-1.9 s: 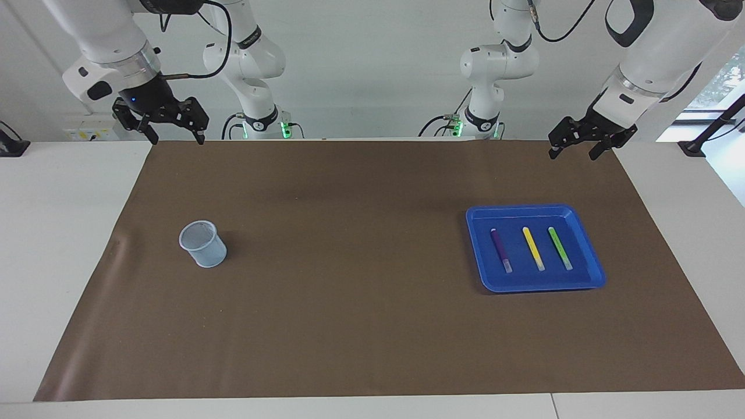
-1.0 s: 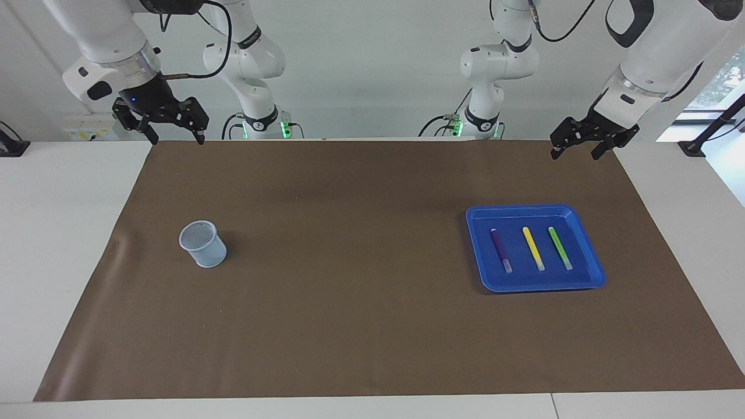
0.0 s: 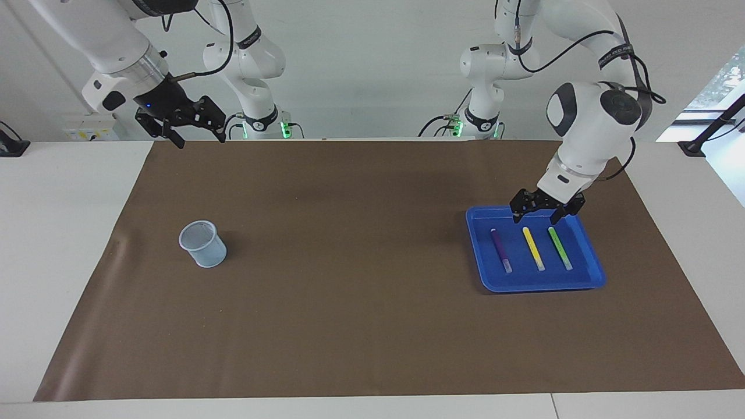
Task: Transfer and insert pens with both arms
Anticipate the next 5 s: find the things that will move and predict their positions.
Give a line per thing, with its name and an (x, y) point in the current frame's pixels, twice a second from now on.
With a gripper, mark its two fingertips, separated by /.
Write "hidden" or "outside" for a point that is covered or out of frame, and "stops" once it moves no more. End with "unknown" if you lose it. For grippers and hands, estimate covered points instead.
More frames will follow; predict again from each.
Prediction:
purple pen: (501, 250) (501, 250) (502, 250) (508, 241) (500, 219) (440, 212) (385, 197) (369, 190) (362, 187) stops
robot's left gripper: (513, 236)/(545, 237) (498, 254)/(528, 254) (494, 259)/(513, 260) (506, 253)/(512, 253) (505, 230)/(509, 228) (452, 224)/(454, 220) (395, 208)/(397, 204) (370, 197)/(372, 193) stops
robot's right gripper: (191, 145)/(228, 138) (219, 146)/(251, 135) (234, 147)/(260, 135) (244, 145)/(267, 133) (280, 150)/(299, 138) (311, 154)/(326, 144) (336, 171)/(352, 165) (345, 174)/(359, 170) (347, 176)/(359, 173) (350, 177)/(357, 176) (353, 178)/(356, 177)

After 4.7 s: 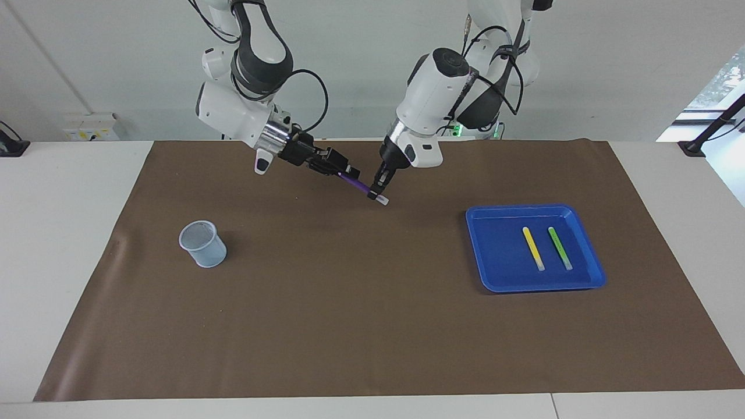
purple pen: (363, 189) (357, 190) (351, 192) (279, 194) (205, 196) (189, 213) (193, 222) (204, 232) (208, 242) (206, 248) (205, 250)
yellow pen: (533, 248) (533, 248) (533, 248) (533, 248) (533, 248) (533, 248) (533, 248) (515, 235) (466, 221) (407, 212) (348, 200)
robot's left gripper: (371, 198)/(373, 194) (371, 198)/(373, 194) (390, 214)/(403, 201) (453, 231)/(479, 225) (500, 239)/(531, 241) (515, 254)/(542, 255) (531, 257)/(536, 257) (525, 244)/(529, 242) (464, 231)/(468, 228) (400, 220)/(402, 216) (355, 208)/(356, 205)
robot's right gripper: (353, 177)/(356, 177) (353, 177)/(356, 177) (337, 181)/(341, 179) (253, 167)/(260, 166) (188, 183)/(198, 181) (173, 205)/(183, 203) (182, 213)/(190, 210) (172, 212)/(205, 203) (226, 194)/(253, 180) (277, 184)/(295, 174) (296, 189)/(311, 181)

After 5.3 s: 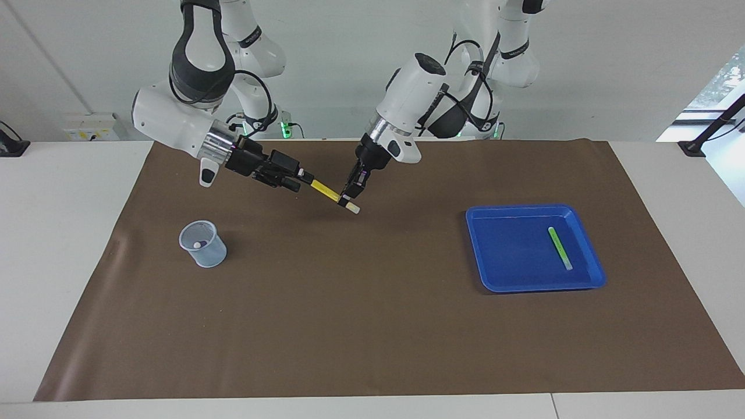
yellow pen: (334, 196) (329, 193) (328, 193) (328, 193) (326, 194) (273, 196) (196, 208) (183, 227) (188, 233) (201, 237) (201, 237)
green pen: (560, 248) (560, 248) (560, 248) (560, 248) (560, 248) (560, 248) (560, 248) (560, 248) (560, 248) (556, 247) (537, 231)
robot's left gripper: (341, 205)/(341, 202) (334, 202)/(335, 198) (334, 202)/(334, 198) (334, 203)/(335, 199) (338, 209)/(340, 202) (389, 232)/(407, 218) (477, 248)/(502, 241) (533, 243)/(563, 242) (542, 246)/(566, 245) (550, 245)/(556, 245) (530, 230)/(534, 228)
robot's right gripper: (299, 188)/(312, 181) (308, 188)/(317, 182) (310, 188)/(319, 182) (314, 187)/(317, 185) (314, 187)/(317, 185) (259, 188)/(265, 185) (182, 201)/(190, 197) (177, 222)/(185, 218) (176, 226)/(183, 222) (172, 225)/(203, 208) (226, 201)/(254, 185)

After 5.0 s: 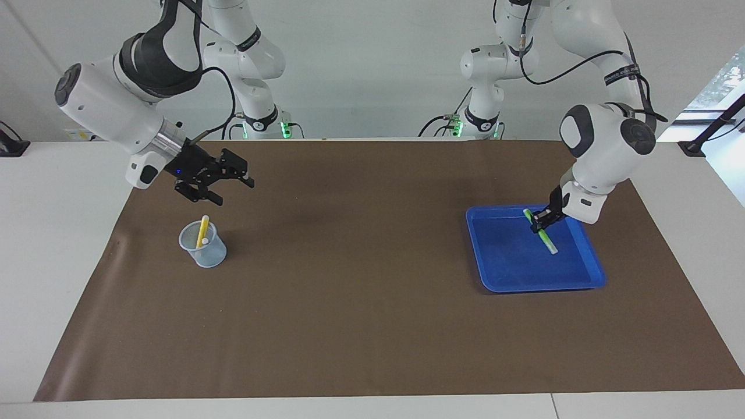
green pen: (540, 232) (477, 225) (425, 224) (360, 207) (337, 199) stops
robot's left gripper: (532, 231)/(537, 229) (454, 227)/(457, 223) (389, 222)/(390, 218) (344, 207)/(344, 204) (331, 202)/(331, 198) stops
robot's right gripper: (223, 201)/(252, 185) (272, 195)/(292, 185) (281, 195)/(293, 187) (291, 196)/(300, 190) (299, 191)/(306, 186) (308, 186)/(315, 181) (310, 187)/(315, 184) (315, 189)/(320, 185) (315, 191)/(319, 188) stops

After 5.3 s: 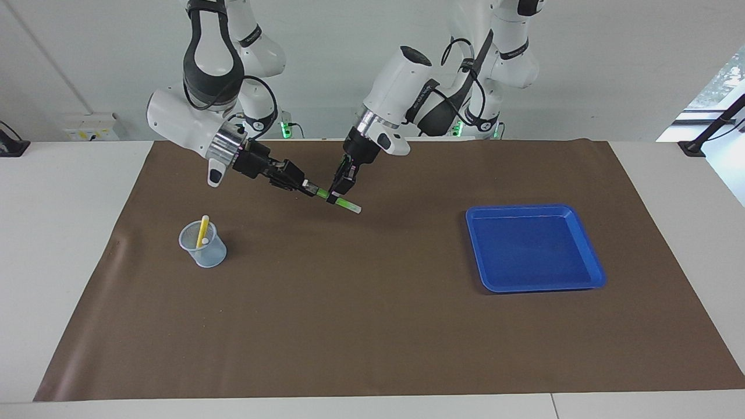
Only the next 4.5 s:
green pen: (334, 199) (289, 195) (201, 201) (192, 216) (197, 216) (199, 216) (203, 223) (208, 235) stops
robot's left gripper: (330, 203)/(330, 198) (353, 216)/(367, 199) (415, 231)/(439, 220) (491, 224)/(518, 220) (544, 192)/(574, 190) (568, 167)/(603, 167) (567, 154)/(605, 156) (558, 150)/(597, 153) stops
robot's right gripper: (315, 193)/(317, 192) (282, 186)/(286, 184) (183, 199)/(190, 195) (181, 213)/(188, 209) (193, 214)/(199, 210) (189, 212)/(196, 208) (188, 214)/(194, 210) (177, 217)/(201, 205) (161, 193)/(201, 177) (149, 168)/(192, 157)

